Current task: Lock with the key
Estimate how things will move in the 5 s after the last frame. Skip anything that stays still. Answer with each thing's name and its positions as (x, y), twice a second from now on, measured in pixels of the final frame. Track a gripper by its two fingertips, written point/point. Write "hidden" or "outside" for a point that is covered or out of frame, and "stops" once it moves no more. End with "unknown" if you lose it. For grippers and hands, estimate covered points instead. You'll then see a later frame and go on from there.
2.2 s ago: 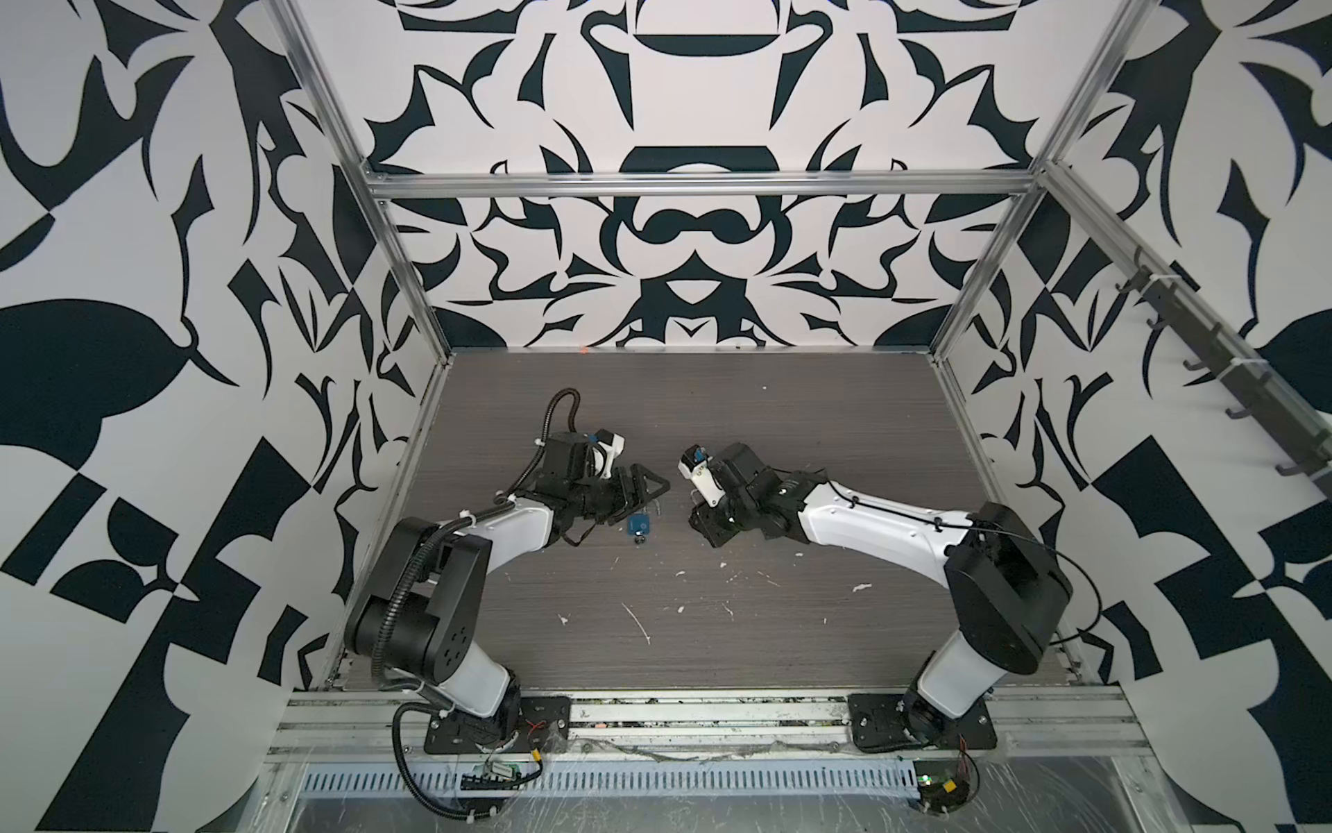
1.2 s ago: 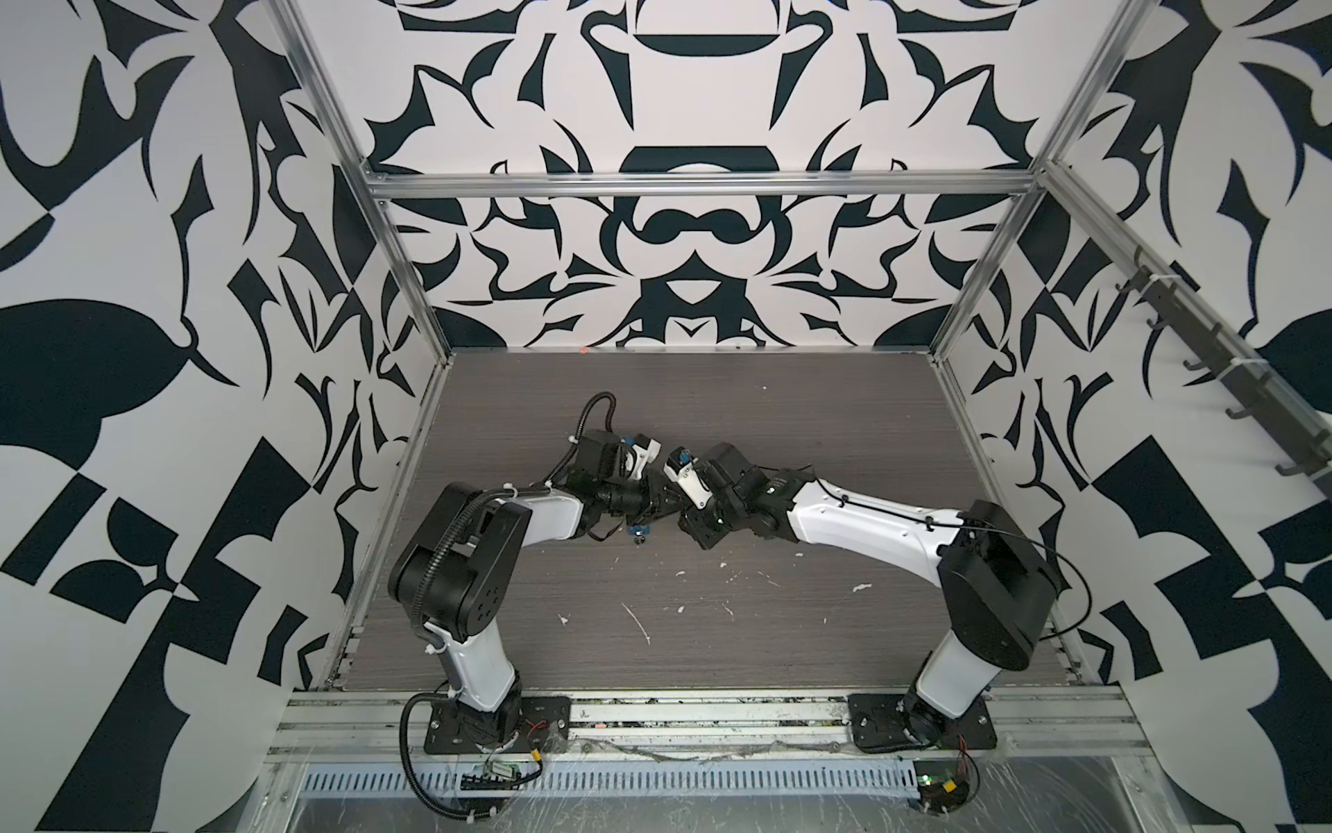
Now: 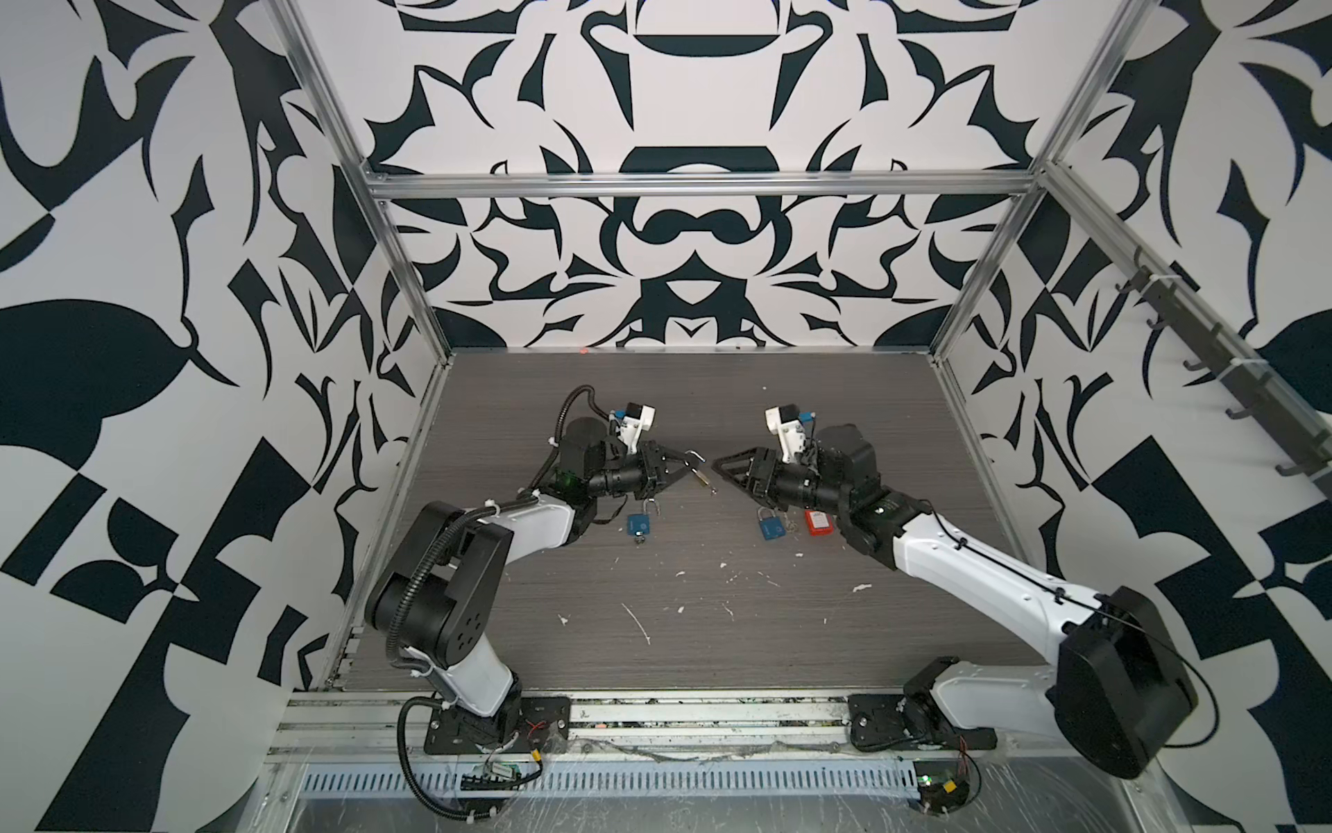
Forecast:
brass padlock: (699, 471) (699, 458) (697, 457) (697, 458) (701, 458) (711, 456) (720, 454) (723, 464) (725, 477) (726, 488) (726, 490)
robot's left gripper: (696, 462)/(697, 461) (697, 453)/(697, 451) (696, 453)/(697, 452) (696, 451)/(697, 449) (695, 453)/(696, 451) (696, 451)/(697, 450) (696, 463)/(701, 450) (670, 466)/(681, 463) (682, 492)/(691, 493) (697, 495)/(702, 496) (702, 489)/(706, 489)
robot's right gripper: (715, 464)/(726, 473) (704, 458)/(703, 474) (697, 454)/(694, 470) (695, 468)/(693, 484) (699, 457)/(696, 471) (707, 455)/(706, 462) (724, 457)/(725, 460) (735, 497)/(736, 498) stops

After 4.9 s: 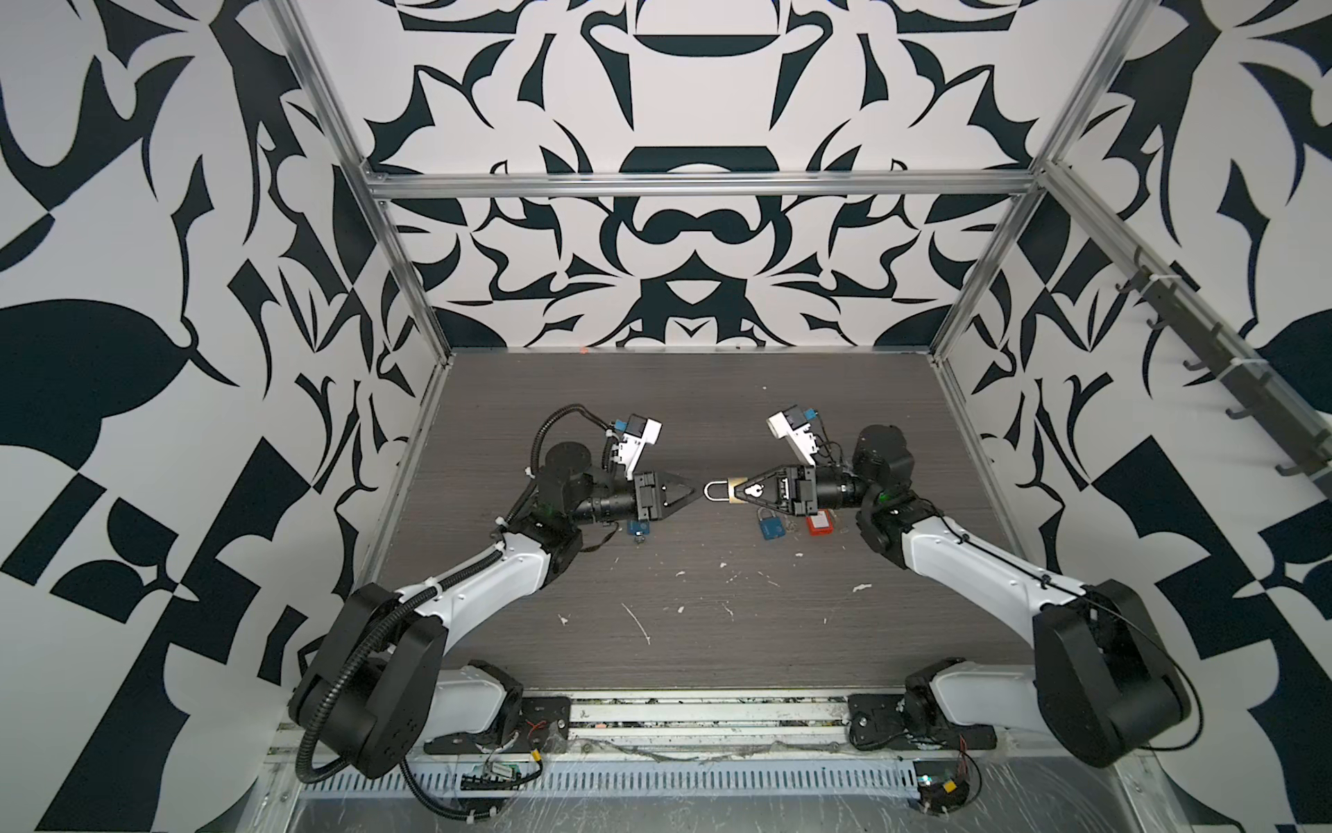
robot's left gripper: (702, 490)/(705, 490) (702, 486)/(706, 486) (704, 488)/(707, 487) (708, 488)/(710, 488) (708, 488)/(709, 488) (710, 485)/(711, 485) (709, 483)/(710, 483) (709, 482)/(710, 482) (711, 475)/(712, 475) (693, 475)/(702, 474) (707, 462)/(708, 459)

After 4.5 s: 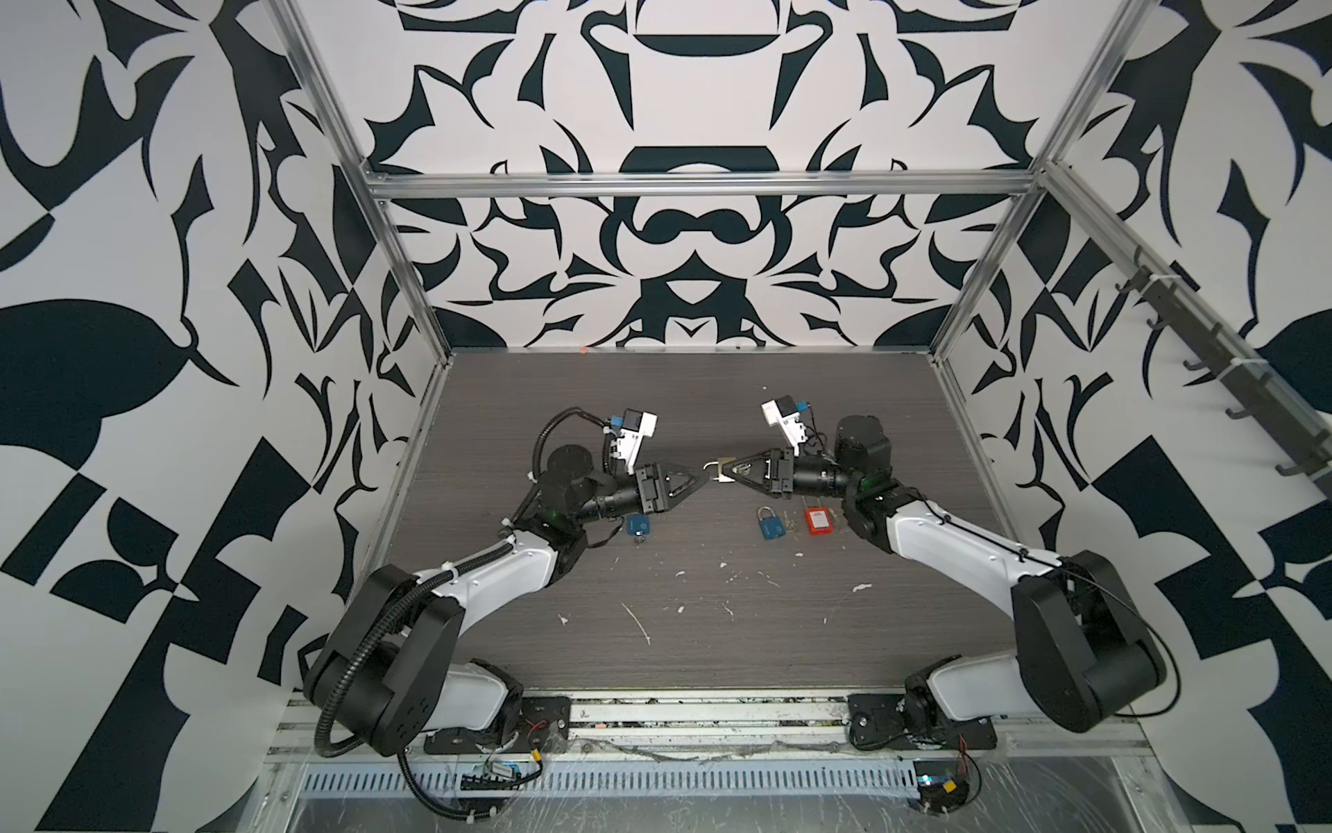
robot's left gripper: (697, 475)/(707, 475) (705, 464)/(706, 461) (731, 464)/(731, 462) (725, 465)/(725, 461) (729, 468)/(729, 466) stops
robot's right gripper: (724, 469)/(725, 469) (732, 468)/(732, 470) (735, 470)/(735, 471) (750, 472)/(751, 473) (744, 472)/(745, 473) (738, 471)/(739, 472) (738, 471)/(739, 471) (755, 459)/(761, 463) stops

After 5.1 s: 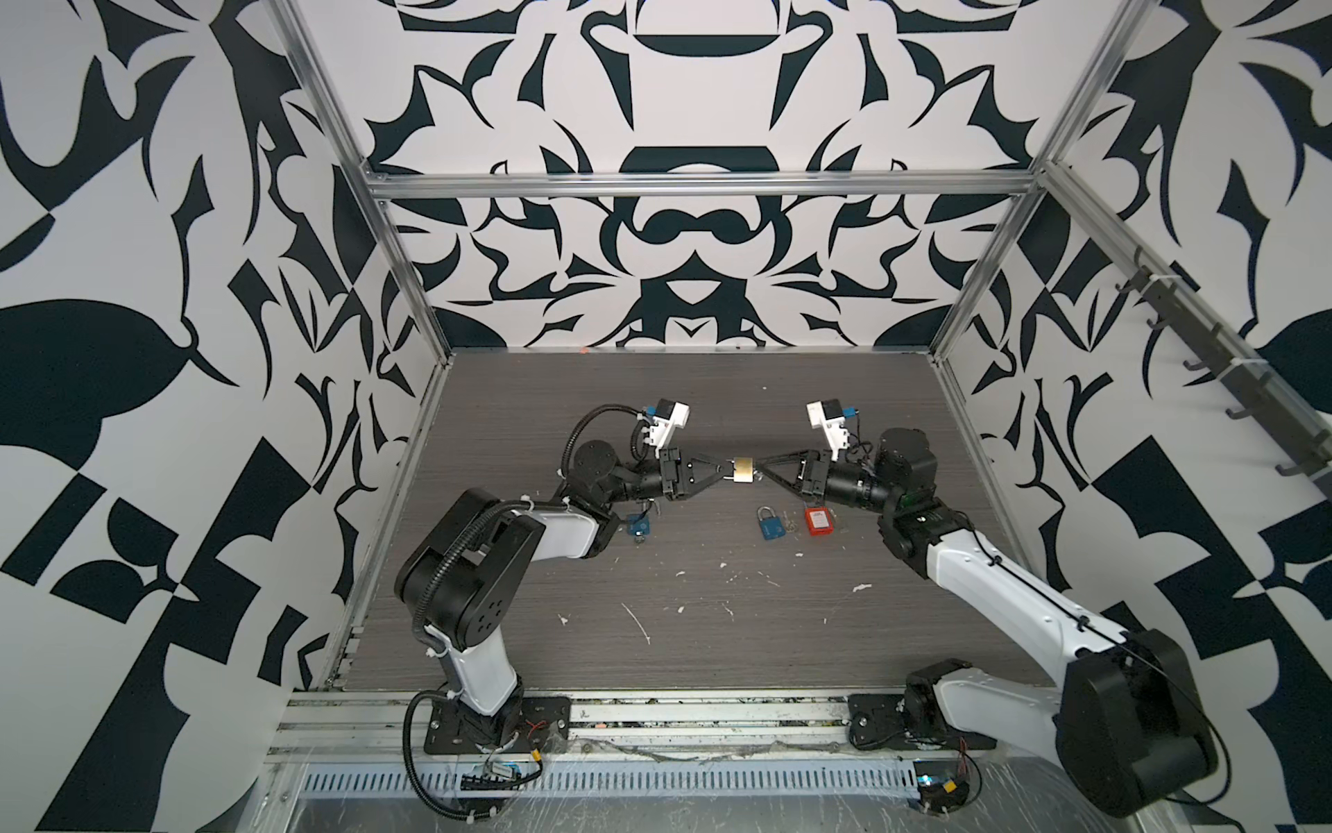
brass padlock: (739, 471) (736, 476) (733, 478) (721, 474) (704, 470) (698, 474) (699, 480) (699, 484) (697, 488) (702, 497) (712, 515)
robot's left gripper: (733, 469)/(733, 468) (731, 469)/(731, 468) (727, 475)/(727, 473) (701, 460)/(701, 458) (693, 456)/(695, 455) (691, 471)/(693, 470) (692, 476)/(694, 475) stops
robot's right gripper: (756, 465)/(757, 465) (757, 466)/(757, 466) (758, 472)/(758, 472) (778, 461)/(778, 461) (756, 498)/(756, 498) (773, 497)/(773, 497) (761, 507)/(761, 507) (741, 509)/(741, 509) (734, 515)/(734, 515) (732, 515)/(741, 523) (754, 510)/(768, 520)

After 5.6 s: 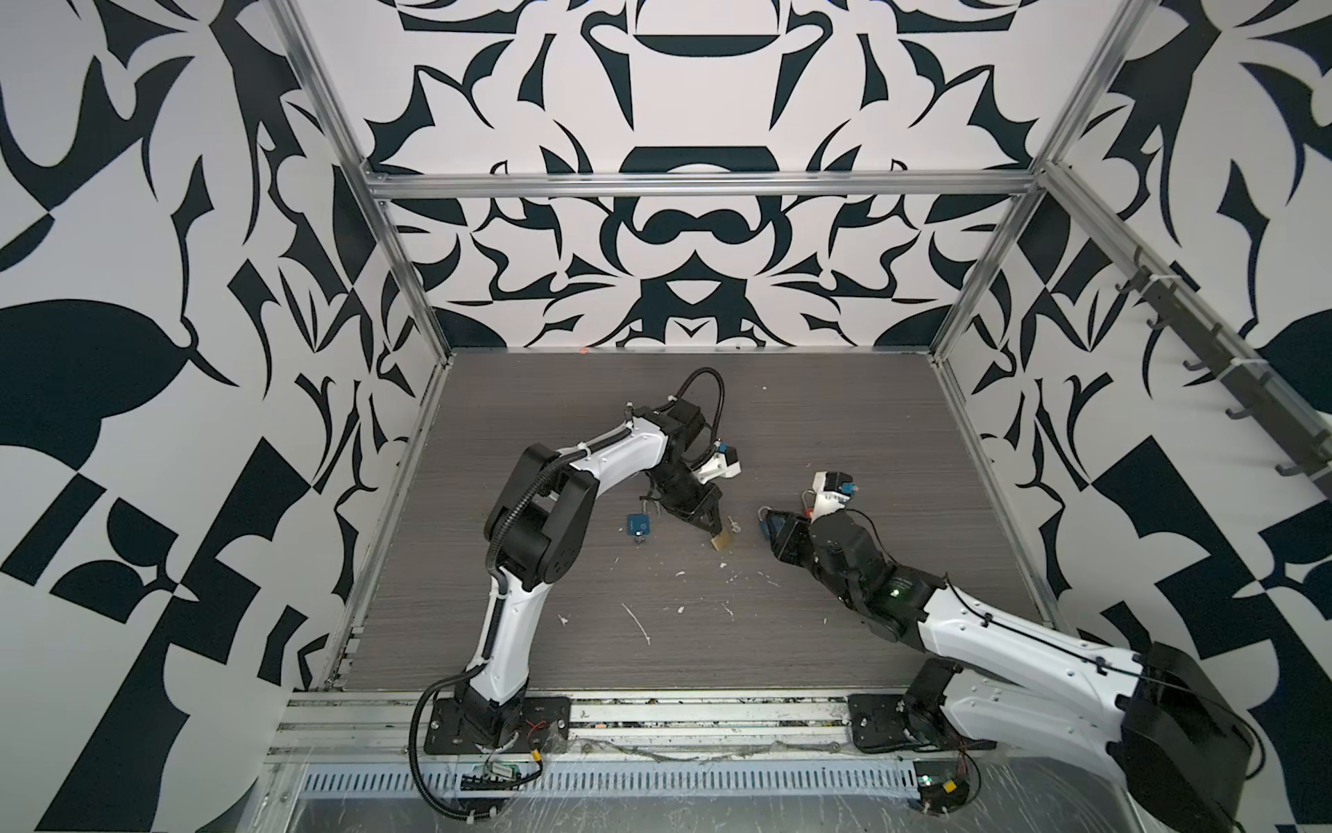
robot's left gripper: (716, 529)/(718, 530) (707, 523)/(716, 528) (677, 471)/(692, 484) (607, 461)/(658, 471) (552, 491)/(603, 483) (547, 502)/(592, 490) (554, 504)/(594, 488) (560, 504)/(598, 488) (565, 504)/(602, 488) (590, 512)/(620, 493) (627, 507)/(650, 493)
robot's right gripper: (769, 514)/(785, 519) (773, 521)/(790, 527) (760, 520)/(777, 525) (688, 513)/(709, 511) (622, 531)/(652, 522) (625, 528)/(653, 519) (626, 528)/(651, 520) (628, 527)/(653, 519) (634, 527)/(651, 520) (674, 539)/(689, 529) (662, 538)/(674, 525)

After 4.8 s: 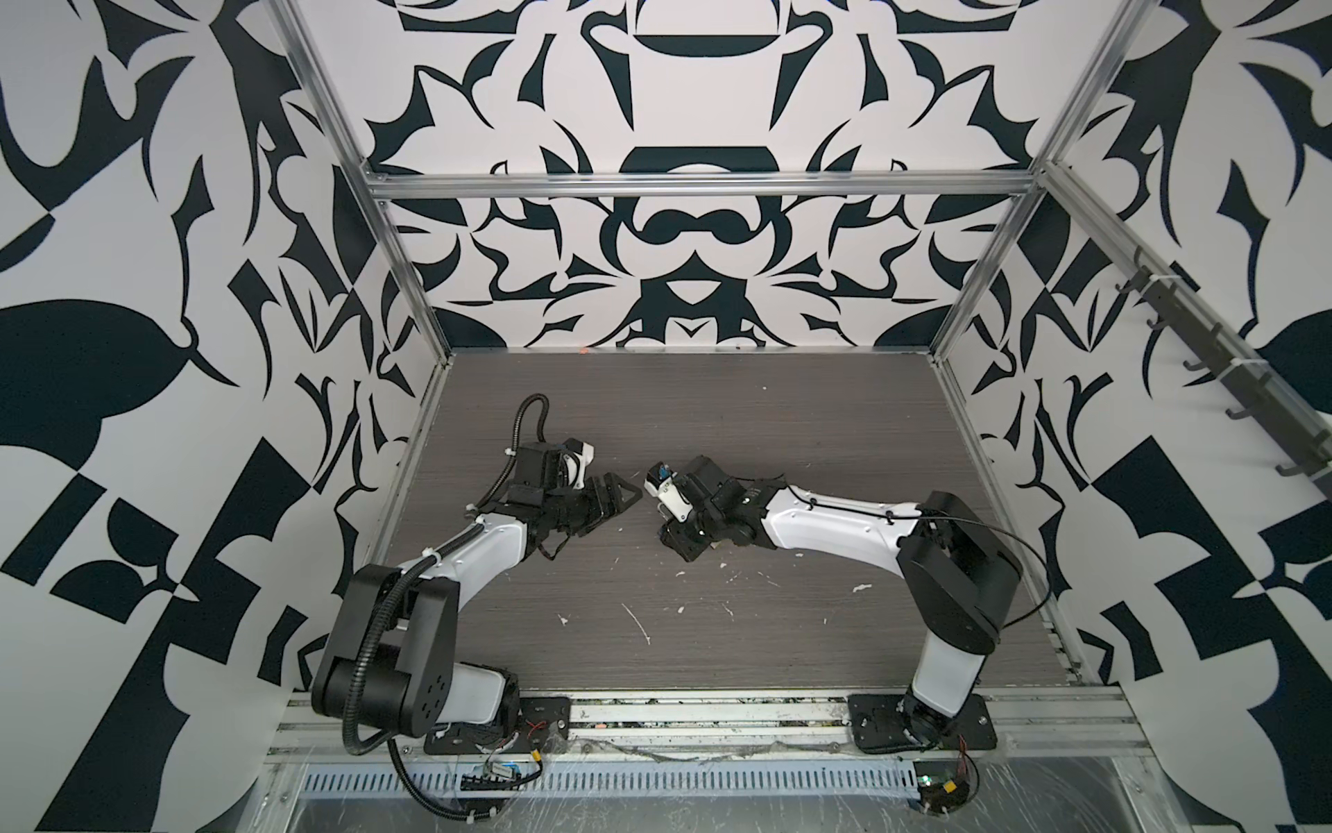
blue padlock: hidden hidden hidden hidden (668, 502) (672, 481) (674, 467) stops
robot's left gripper: (616, 509)/(642, 494) (643, 504)/(661, 493) (660, 502)/(667, 497) (665, 498)/(668, 496) (665, 485)/(667, 484) (665, 457)/(667, 456) stops
robot's right gripper: (664, 538)/(677, 526) (659, 536)/(671, 523) (658, 536)/(669, 522) (660, 532)/(672, 518) (708, 456)/(730, 457) (673, 474)/(676, 495) (665, 464)/(661, 486) (688, 461)/(685, 475) stops

